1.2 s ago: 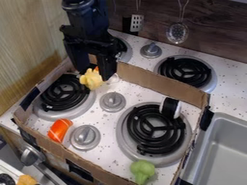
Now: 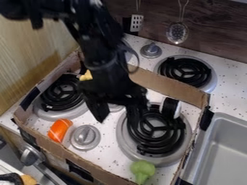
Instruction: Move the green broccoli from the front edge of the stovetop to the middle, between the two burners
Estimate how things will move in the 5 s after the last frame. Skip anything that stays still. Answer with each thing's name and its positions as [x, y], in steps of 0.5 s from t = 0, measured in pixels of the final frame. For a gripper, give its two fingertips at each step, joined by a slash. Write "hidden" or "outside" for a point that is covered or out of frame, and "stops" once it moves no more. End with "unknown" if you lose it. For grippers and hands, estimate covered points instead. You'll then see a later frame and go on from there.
green toy broccoli: [142, 172] [142, 172] [142, 172] [142, 172] [144, 172] [146, 172] [143, 169] [137, 156] [121, 111] [107, 85] [99, 88]
black robot gripper: [101, 122]/[134, 130] [111, 139]/[145, 146] [116, 154]/[152, 160] [123, 165]/[158, 171] [127, 172]/[162, 177] [130, 179]/[163, 184] [128, 175]/[159, 182] [120, 162]/[152, 170] [106, 116]/[135, 124] [95, 89]/[119, 98] [89, 91]/[110, 99]

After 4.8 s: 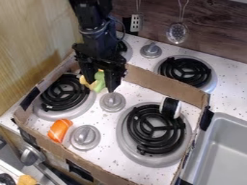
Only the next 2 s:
green toy broccoli: [100, 80] [98, 98] [101, 110] [105, 113] [108, 117]
black robot gripper: [90, 84]/[111, 92] [89, 101]/[109, 109] [91, 114]/[111, 121] [91, 108]/[112, 115] [86, 98]/[110, 106]

